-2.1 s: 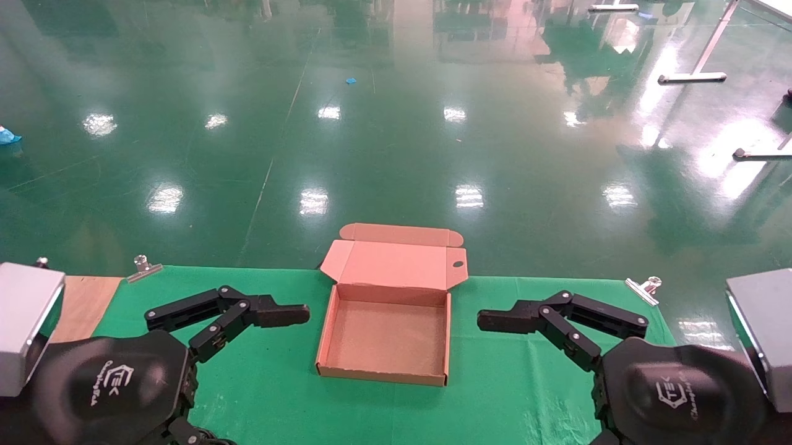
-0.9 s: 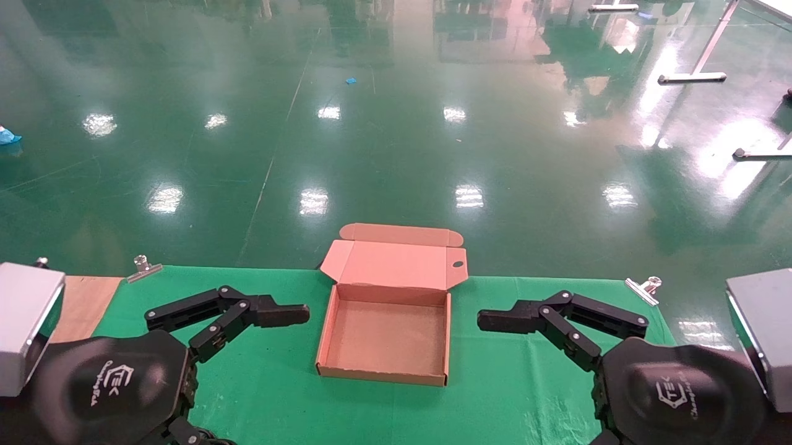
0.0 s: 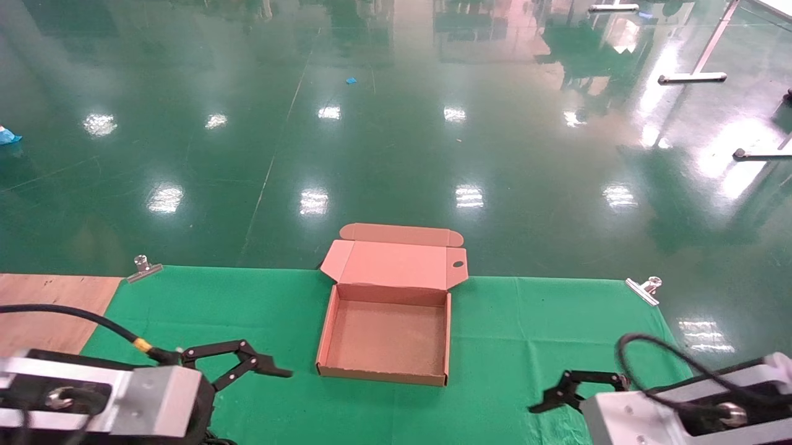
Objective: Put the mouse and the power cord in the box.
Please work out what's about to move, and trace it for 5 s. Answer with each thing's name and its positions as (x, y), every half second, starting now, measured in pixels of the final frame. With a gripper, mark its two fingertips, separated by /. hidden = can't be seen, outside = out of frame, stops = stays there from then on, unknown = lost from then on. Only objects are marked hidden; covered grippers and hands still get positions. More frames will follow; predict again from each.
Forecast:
black bundled power cord: (208, 443) (208, 443) (208, 443) (208, 443) (208, 443) (208, 443) (208, 443) (207, 442) (203, 435) (204, 407) (249, 333)
black wired mouse: hidden hidden hidden hidden hidden hidden hidden hidden hidden (573, 426) (552, 344)
robot's left gripper: outside/(283, 391) outside/(228, 412) outside/(201, 412) outside/(198, 414) outside/(198, 417) outside/(195, 416) outside/(190, 420) outside/(189, 431) (179, 441)/(185, 428) (182, 407)/(188, 395) (232, 335)/(238, 324)
robot's right gripper: outside outside/(607, 428) outside/(588, 431) outside/(578, 439) outside outside outside outside outside (603, 428)/(600, 424) (577, 342)/(574, 339)

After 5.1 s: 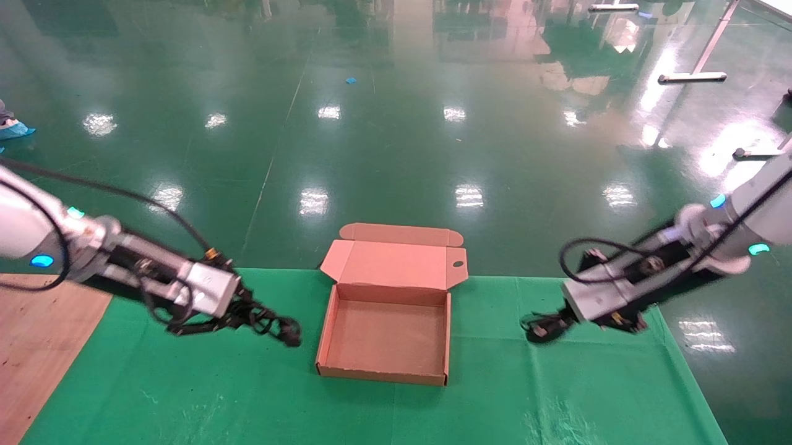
black bundled power cord: (257, 318) (339, 272) (358, 253) (376, 235) (395, 216) (397, 266) (399, 312) (403, 332) (403, 334) stops
black wired mouse: (548, 328) (473, 297) (462, 282) (450, 268) (439, 253) (444, 262) (451, 260) (458, 267) (446, 264) (432, 273) (413, 279)
robot's left gripper: (247, 322)/(253, 311) (318, 270)/(322, 259) (340, 234)/(343, 223) (343, 221)/(346, 210) (377, 220)/(378, 210) (377, 264)/(379, 255) (387, 312)/(390, 304) (393, 330)/(395, 321) (393, 332)/(396, 320) (365, 320)/(369, 293) (308, 311)/(307, 268)
robot's right gripper: (563, 326)/(560, 323) (476, 264)/(474, 261) (436, 225)/(434, 222) (428, 205)/(427, 202) (433, 226)/(432, 222) (439, 246)/(437, 242) (447, 234)/(445, 231) (450, 238)/(449, 234) (445, 243)/(444, 240) (426, 248)/(425, 244) (404, 254)/(402, 250)

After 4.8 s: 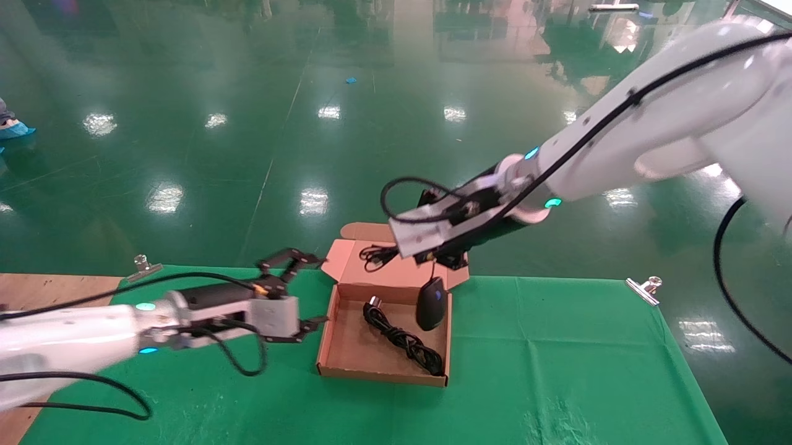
black wired mouse: (420, 290) (408, 274) (413, 309) (407, 328) stops
robot's left gripper: (327, 313)/(328, 275) (294, 311)/(288, 261) (279, 314)/(266, 262) (276, 311)/(261, 259) (276, 311)/(261, 258) (276, 310)/(260, 258) (278, 310)/(262, 257) (292, 308)/(273, 250) (300, 318)/(281, 250) (300, 353)/(288, 271) (295, 429)/(296, 320)
robot's right gripper: (411, 255)/(409, 252) (402, 254)/(401, 251) (395, 294)/(394, 291) (391, 335)/(390, 332) (398, 344)/(397, 341) (392, 345)/(390, 341) (392, 354)/(388, 341) (374, 397)/(374, 359) (366, 411)/(377, 352) (395, 408)/(410, 335) outside/(472, 345)

